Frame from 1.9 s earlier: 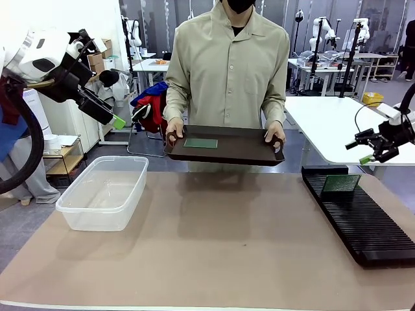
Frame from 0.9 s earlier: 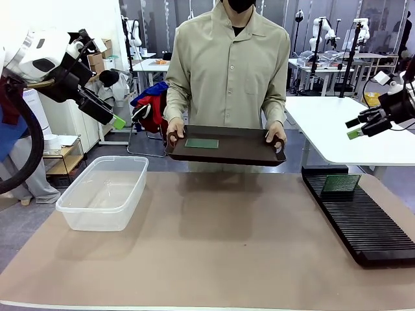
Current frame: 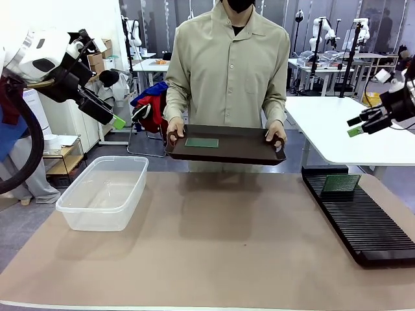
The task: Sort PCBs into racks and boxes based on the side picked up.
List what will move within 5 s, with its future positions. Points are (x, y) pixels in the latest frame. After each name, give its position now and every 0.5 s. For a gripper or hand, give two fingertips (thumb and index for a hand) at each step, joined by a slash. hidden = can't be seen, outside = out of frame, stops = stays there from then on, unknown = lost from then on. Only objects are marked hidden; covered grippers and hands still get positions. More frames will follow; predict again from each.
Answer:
green circuit board: (202, 143) (202, 143) (202, 143) (201, 143) (201, 142) (203, 141) (208, 141) (208, 137) (234, 127) (297, 123) (312, 116)
dark brown tray: (226, 145) (226, 145) (226, 145) (225, 145) (224, 145) (227, 143) (231, 143) (229, 146) (223, 147) (208, 147) (207, 149)
hand on the left: (182, 137)/(174, 144) (182, 137)/(174, 144) (182, 137)/(174, 144) (181, 137)/(173, 144) (181, 136)/(172, 144) (183, 135)/(175, 142) (188, 136)/(180, 142) (187, 137)/(179, 144) (180, 137)/(173, 144) (167, 138)/(159, 144) (164, 140)/(156, 146)
hand on the right: (268, 140)/(277, 147) (268, 140)/(277, 147) (267, 140)/(276, 147) (267, 140)/(276, 147) (268, 139)/(279, 146) (252, 139)/(252, 143) (226, 141)/(208, 143) (223, 136)/(209, 137) (238, 123)/(233, 124) (293, 119)/(295, 121) (305, 111)/(308, 113)
robot's right gripper: (348, 125)/(349, 134) (362, 106)/(363, 117) (377, 101)/(378, 113) (382, 98)/(381, 110) (386, 96)/(385, 108) stops

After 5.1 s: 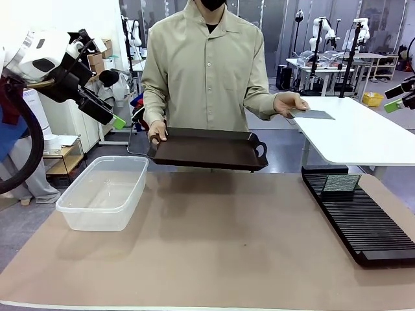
green circuit board: (312, 114) (316, 116) (315, 120) stops
dark brown tray: (207, 149) (221, 148) stops
hand on the left: (164, 140)/(156, 146) (177, 139)/(169, 145) stops
hand on the right: (305, 110)/(309, 111) (309, 111)/(314, 112) stops
robot's right gripper: (385, 97)/(385, 108) (385, 97)/(385, 109) (381, 119)/(380, 116) (366, 137)/(361, 122) (355, 132)/(353, 114) (353, 130)/(354, 109) (348, 125)/(348, 100) (338, 131)/(339, 105) (330, 135)/(334, 110) (323, 134)/(329, 108) (321, 122)/(323, 116)

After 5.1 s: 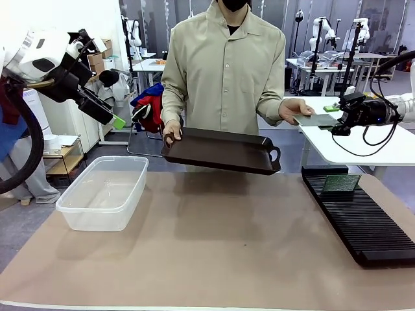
green circuit board: (316, 120) (318, 121) (319, 122) (319, 122) (319, 122) (318, 122) (321, 119) (327, 115) (359, 121) (383, 129) (388, 130)
dark brown tray: (221, 151) (221, 151) (220, 152) (220, 151) (220, 151) (213, 149) (209, 147) (214, 146) (219, 148) (223, 148) (223, 148)
hand on the left: (179, 139)/(171, 146) (179, 139)/(171, 146) (178, 139)/(171, 146) (178, 140)/(170, 146) (178, 140)/(169, 146) (169, 140)/(161, 147) (166, 140)/(157, 146) (171, 139)/(163, 145) (176, 137)/(167, 145) (180, 137)/(171, 144) (180, 137)/(171, 145)
hand on the right: (309, 115)/(315, 115) (310, 115)/(316, 114) (311, 115)/(316, 114) (310, 114)/(313, 115) (310, 112)/(309, 117) (270, 132)/(278, 146) (255, 136)/(263, 148) (262, 135)/(268, 148) (268, 139)/(274, 151) (271, 139)/(277, 151) (271, 138)/(277, 151)
robot's right gripper: (320, 126)/(325, 110) (320, 121)/(322, 117) (321, 121)/(321, 120) (320, 120)/(320, 120) (320, 121)/(321, 120) (320, 121)/(321, 120) (320, 121)/(321, 120) (330, 113)/(331, 113) (360, 117)/(361, 117) (387, 126)/(387, 126) (392, 127)/(393, 127)

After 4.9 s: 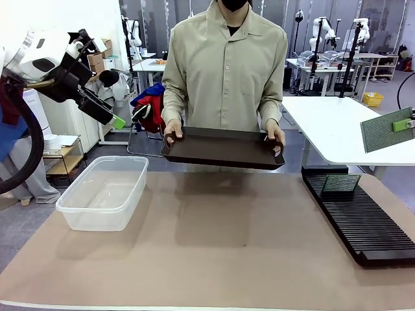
green circuit board: (388, 130) (387, 130) (386, 141) (385, 156) (384, 168) (385, 173) (386, 174) (382, 175) (377, 180) (375, 188) (372, 194)
robot's right gripper: (393, 127)/(393, 127) (392, 127)/(393, 127) (390, 136)/(391, 136) (390, 154)/(390, 154) (388, 168)/(389, 169) (390, 173)/(390, 173) (390, 172)/(391, 173) (386, 172)/(387, 173) (381, 179)/(382, 179) (377, 189)/(378, 189) (370, 191)/(370, 192)

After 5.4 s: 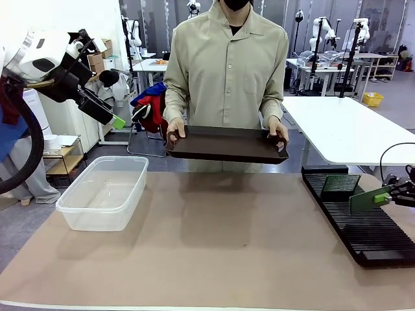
green circuit board: (370, 200) (368, 199) (362, 199) (360, 200) (360, 204) (360, 204) (360, 204) (361, 206) stops
robot's right gripper: (374, 198)/(375, 199) (375, 200)/(375, 200) (366, 197)/(366, 198) (365, 198)/(365, 199) (364, 204)/(364, 204) (364, 204)/(364, 204) (363, 202)/(366, 206) (361, 199)/(370, 209) (362, 191)/(377, 208) (366, 174)/(381, 193) (368, 166)/(379, 185)

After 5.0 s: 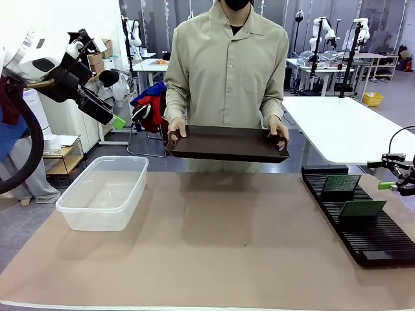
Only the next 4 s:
robot's right gripper: (368, 166)/(379, 185) (367, 167)/(378, 186) (367, 147)/(374, 166) (378, 130)/(380, 146) (392, 128)/(406, 140) (399, 122)/outside (410, 123)/outside outside outside

